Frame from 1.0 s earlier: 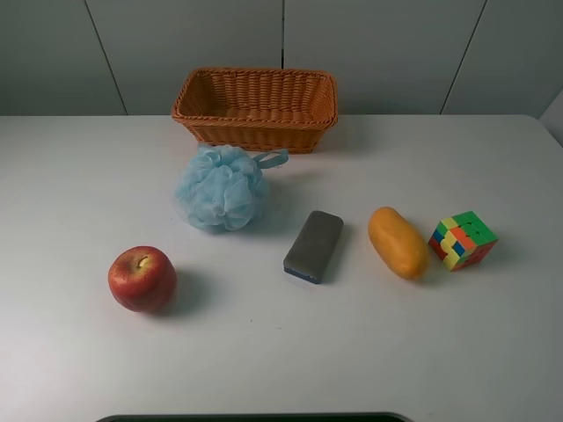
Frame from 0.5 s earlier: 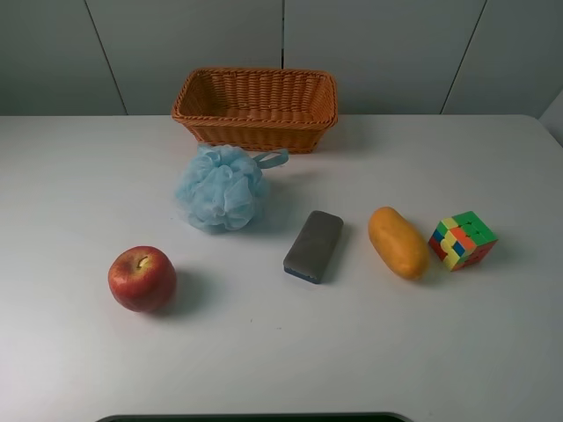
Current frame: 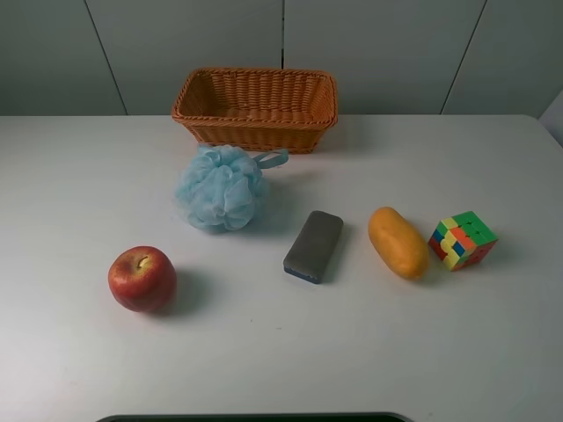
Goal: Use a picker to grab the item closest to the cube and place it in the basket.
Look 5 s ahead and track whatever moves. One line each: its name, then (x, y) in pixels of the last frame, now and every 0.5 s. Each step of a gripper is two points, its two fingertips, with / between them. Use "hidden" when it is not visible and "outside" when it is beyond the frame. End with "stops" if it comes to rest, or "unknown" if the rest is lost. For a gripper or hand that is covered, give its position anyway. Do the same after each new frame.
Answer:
orange mango: (398, 244) (398, 244) (398, 244) (398, 244) (398, 244) (399, 243) (401, 240) (393, 88) (316, 8) (276, 38) (272, 95)
black robot gripper: outside (513, 77)/(537, 65) (410, 165)/(444, 143) (379, 215)/(428, 194) (371, 243)/(421, 222) (370, 255)/(417, 234) (375, 252)/(415, 232) (364, 99)/(404, 83) (304, 15)/(324, 5) (264, 52)/(282, 35) (252, 62)/(267, 44)

